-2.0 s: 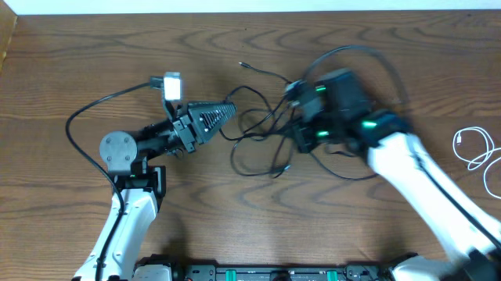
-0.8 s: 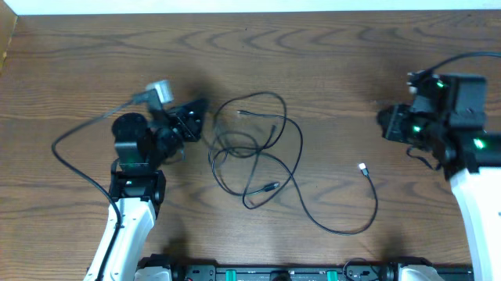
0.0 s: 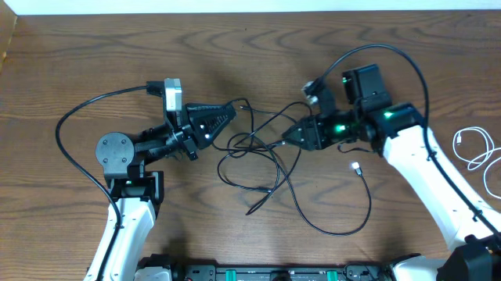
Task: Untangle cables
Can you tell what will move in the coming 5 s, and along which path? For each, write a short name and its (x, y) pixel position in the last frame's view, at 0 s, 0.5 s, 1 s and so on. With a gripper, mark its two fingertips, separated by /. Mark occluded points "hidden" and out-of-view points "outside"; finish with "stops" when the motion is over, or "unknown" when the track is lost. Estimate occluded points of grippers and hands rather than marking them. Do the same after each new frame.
long black USB cable: (287, 168) (281, 164) (279, 162) (278, 161) (282, 160) (301, 155) (306, 155) (308, 147) (287, 115) (287, 113) (284, 118)
short black cable: (267, 153) (264, 153) (262, 150) (263, 149) (269, 146) (288, 140) (287, 134) (303, 128) (320, 114) (323, 112) (325, 111)
robot's left gripper: (233, 109)/(234, 111) (223, 98)/(223, 98) (211, 88)/(211, 88) (212, 90)/(213, 89) (219, 98)/(220, 97) (214, 124)/(216, 122) (234, 121)/(234, 120) (238, 95)/(238, 96) (139, 78)/(139, 78) (152, 95)/(152, 95) (173, 105)/(173, 105)
robot's right gripper: (284, 137)/(295, 133) (261, 149)/(271, 142) (239, 156)/(253, 151) (231, 148)/(240, 148) (256, 148)/(256, 148) (283, 125)/(283, 125) (282, 128)/(282, 128) (318, 128)/(318, 128) (365, 123)/(365, 123) (366, 121)/(366, 121) (372, 125)/(372, 125)

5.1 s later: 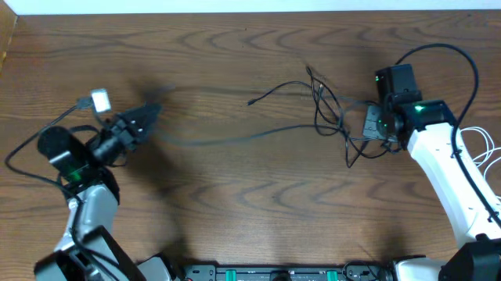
long black USB cable: (283, 121) (280, 127) (283, 118) (291, 118) (300, 117) (299, 118) (298, 118) (298, 118) (298, 118) (297, 118) (302, 114)
robot's left gripper: (156, 107)/(157, 107) (152, 129)/(152, 128) (167, 115)/(167, 113) (166, 101)/(169, 91) (255, 119)/(260, 99) (284, 131)/(286, 105) (285, 118)/(285, 95) (305, 118)/(308, 97) (309, 115)/(313, 99) (310, 106)/(310, 105) (306, 81)/(306, 80)
robot's right gripper: (384, 127)/(384, 127) (379, 124)/(379, 124) (368, 117)/(368, 117) (367, 118)/(367, 118) (366, 118)/(366, 118) (367, 118)/(367, 118) (367, 120)/(367, 120) (367, 122)/(367, 122) (361, 124)/(361, 124) stops

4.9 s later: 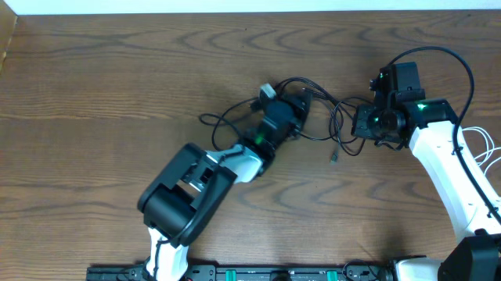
long black USB cable: (297, 116) (320, 104) (314, 107) (309, 112) (310, 116) (310, 118) (297, 122) (282, 122) (277, 127) (276, 127) (269, 124)
short black cable: (316, 111) (329, 108) (329, 115) (327, 120) (327, 120) (326, 120) (320, 120) (317, 119) (317, 119) (315, 117) (306, 107)
robot's left gripper: (308, 92)/(309, 91) (302, 55)/(302, 54) (308, 80)/(308, 80) (334, 135)/(334, 136) (306, 118)/(306, 118) (301, 112)/(301, 112) (268, 121)/(269, 121) (215, 128)/(235, 127) (206, 132)/(240, 127) stops
robot's right gripper: (360, 126)/(360, 126) (361, 125)/(361, 125) (358, 130)/(360, 130) (348, 128)/(368, 134) (345, 129)/(370, 137) (338, 128)/(363, 136) (336, 130)/(357, 137) (317, 120)/(341, 123) (304, 116)/(330, 117) (304, 126)/(324, 128) (310, 116)/(310, 116)

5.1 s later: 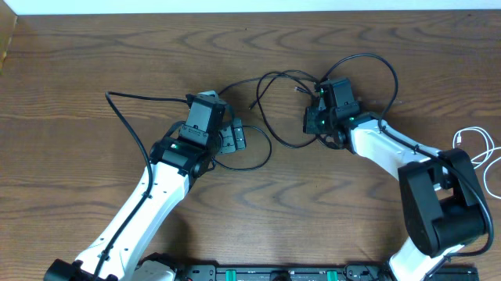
long black USB cable: (268, 123) (262, 109) (257, 124) (256, 129) (260, 139) (263, 148) (263, 148) (260, 146) (260, 146) (257, 142) (255, 137)
short black cable: (305, 106) (289, 92) (288, 97) (289, 101) (300, 125) (308, 146) (306, 147) (305, 145) (305, 144) (303, 144) (300, 143)
robot's left gripper: (205, 134)/(240, 129) (207, 131)/(242, 126) (237, 111)/(268, 103) (247, 99)/(274, 87) (249, 98)/(273, 82) (237, 118)/(264, 101) (204, 126)/(238, 115) (155, 148)/(187, 125) (154, 153)/(186, 130) stops
robot's right gripper: (309, 117)/(309, 117) (315, 90)/(315, 90) (317, 104)/(317, 104) (317, 108)/(317, 108) (318, 110)/(319, 109) (313, 113)/(328, 108) (267, 136)/(286, 123) (249, 157)/(269, 139) (255, 149)/(270, 136) (263, 142)/(263, 142) (267, 64)/(267, 64)

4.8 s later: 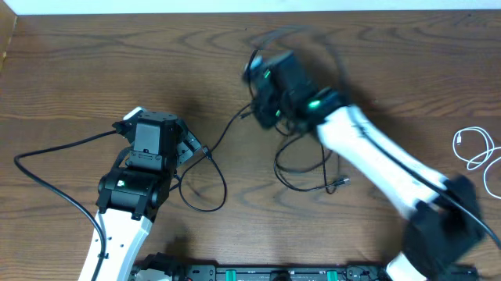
long black USB cable: (254, 136) (258, 138) (263, 135) (276, 148) (276, 148) (275, 147) (269, 140) (252, 127) (274, 127) (296, 127) (308, 125)
short black cable: (301, 144) (297, 141) (297, 141) (303, 136) (303, 136) (302, 136) (293, 130) (265, 107) (277, 109) (289, 111) (296, 112)
robot's right gripper: (256, 100)/(256, 100) (306, 42)/(306, 42) (342, 38)/(342, 38) (327, 73)/(363, 63) (289, 113)/(317, 105) (275, 149)/(299, 146) (284, 144)/(284, 144) (312, 51)/(312, 51) (376, 22)/(376, 22) outside (480, 15)/(480, 15)

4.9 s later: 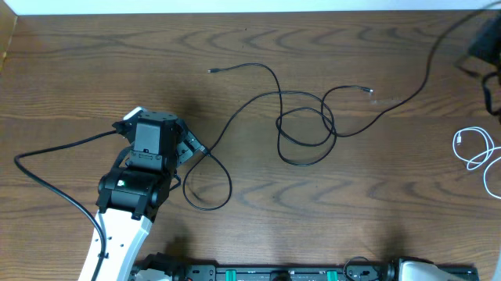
long black USB cable: (308, 124) (305, 128) (302, 132) (305, 132) (317, 127) (319, 126) (319, 122) stops
robot's right gripper: (499, 15)/(499, 15) (427, 52)/(427, 52) (403, 69)/(421, 75) (386, 95)/(419, 108) (367, 130)/(393, 144) (378, 129)/(378, 130) (370, 120)/(370, 120) (411, 60)/(414, 60) (379, 94)/(406, 121) (349, 120)/(363, 139) (348, 127)/(356, 143)

